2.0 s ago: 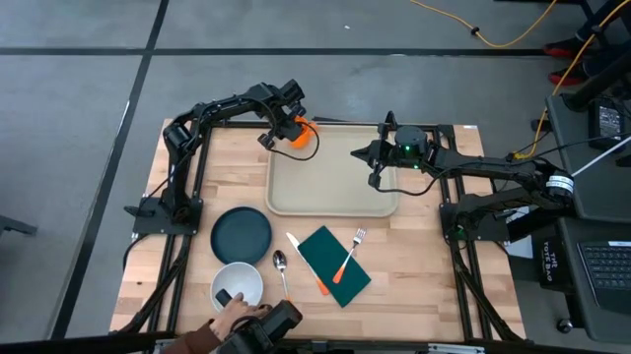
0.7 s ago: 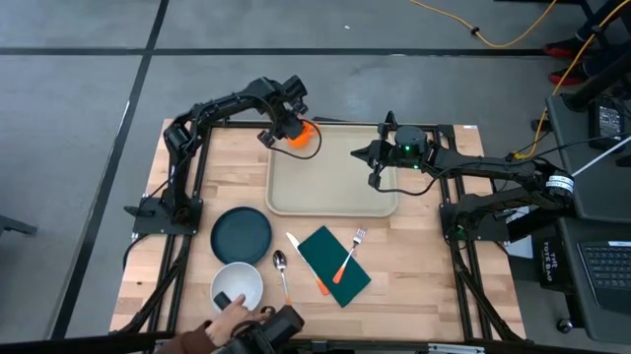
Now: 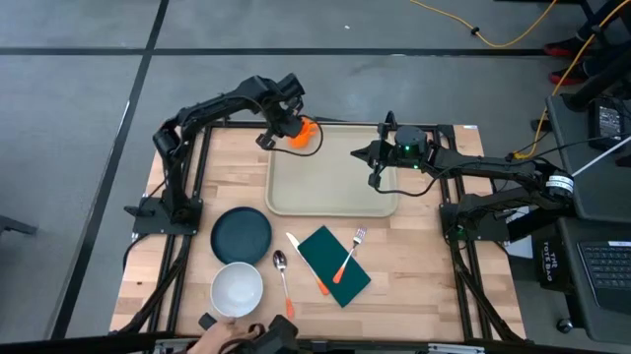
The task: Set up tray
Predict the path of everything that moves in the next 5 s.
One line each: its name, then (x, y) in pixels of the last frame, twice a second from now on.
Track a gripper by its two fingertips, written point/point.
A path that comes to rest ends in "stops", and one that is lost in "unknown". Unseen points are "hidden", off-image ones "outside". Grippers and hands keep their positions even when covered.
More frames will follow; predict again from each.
robot's left gripper: (288, 137)/(288, 137) (300, 143)/(300, 143) (300, 159)/(300, 159) (296, 178)/(296, 178) (277, 207)/(277, 207) (268, 232)/(268, 232) (266, 239)/(266, 240) (265, 238)/(267, 243) (262, 243)/(268, 250) (261, 251)/(266, 259) (262, 251)/(267, 259)
robot's right gripper: (351, 153)/(351, 152) (352, 150)/(352, 150) (353, 152)/(353, 151) (357, 167)/(357, 166) (354, 176)/(354, 176) (352, 191)/(352, 190) (349, 187)/(349, 186) stops

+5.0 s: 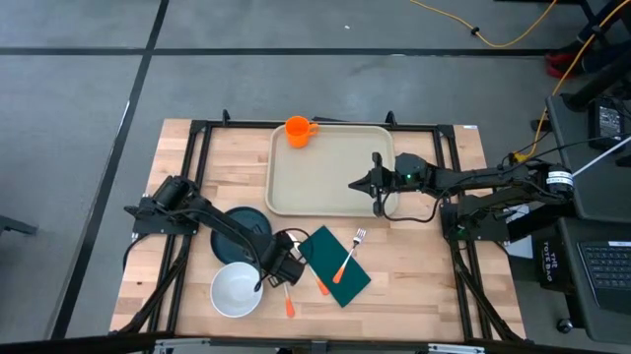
dark teal plate: (242, 236) (242, 236) (246, 227) (246, 227) (245, 202) (264, 193) (284, 184) (300, 179) stops
robot's left gripper: (262, 251)/(267, 259) (261, 250)/(265, 258) (262, 251)/(263, 251) (255, 251)/(255, 252) (252, 231)/(252, 231) (269, 221)/(269, 221) (276, 209)/(276, 209) (288, 202)/(288, 202) stops

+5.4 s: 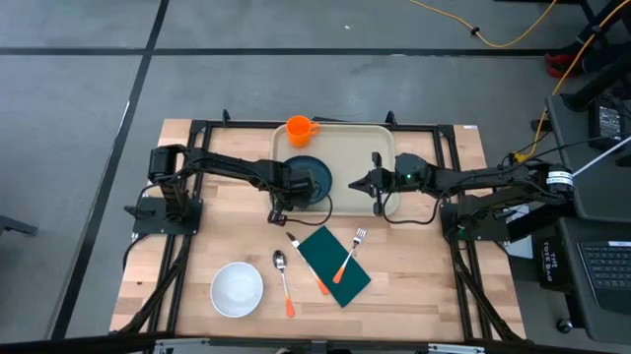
robot's left gripper: (293, 204)/(292, 206) (293, 199)/(292, 203) (293, 204)/(291, 207) (291, 197)/(290, 200) (280, 206)/(279, 206) (269, 242)/(269, 242) (265, 272)/(265, 272) (259, 297)/(259, 297) (262, 294)/(262, 295) (260, 289)/(265, 294) (256, 288)/(264, 293)
robot's right gripper: (348, 186)/(348, 185) (348, 186)/(348, 185) (348, 186)/(348, 185) (348, 186)/(348, 185) (348, 186)/(348, 185) (348, 187)/(348, 187) (348, 197)/(348, 196) (349, 198)/(349, 197) stops

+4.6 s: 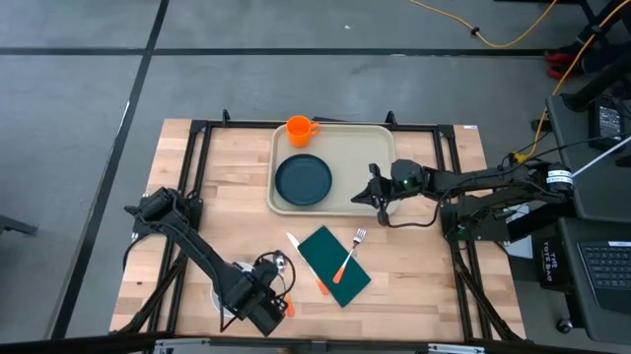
white bowl: (237, 289) (237, 289) (237, 289) (238, 287) (241, 281) (247, 265) (256, 241) (269, 213) (297, 180) (303, 173) (301, 170)
robot's left gripper: (258, 288)/(265, 293) (258, 290)/(265, 295) (259, 290)/(267, 295) (256, 294)/(263, 300) (258, 295)/(261, 299) (257, 297)/(257, 297) (256, 277)/(256, 278) (265, 240)/(265, 240) (292, 199)/(291, 199) (298, 189)/(298, 190) (298, 188)/(298, 188)

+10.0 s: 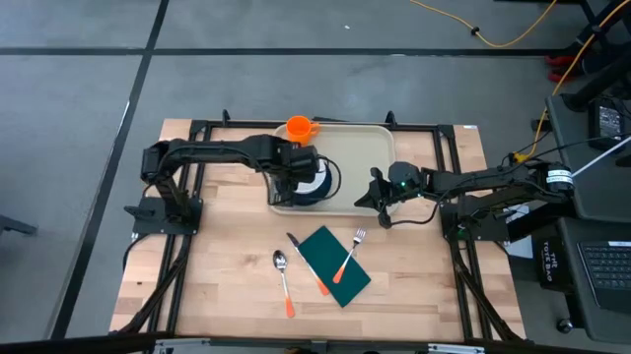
robot's left gripper: (296, 178)/(295, 183) (288, 197)/(288, 197) (283, 212)/(283, 212) stops
robot's right gripper: (354, 205)/(354, 204) (354, 205)/(354, 204) (347, 198)/(347, 197) (343, 218)/(343, 217) (349, 240)/(349, 240) (365, 249)/(365, 249) (369, 260)/(369, 259) (365, 256)/(364, 253) (362, 262)/(358, 250) (371, 279)/(366, 268) (374, 284)/(369, 274)

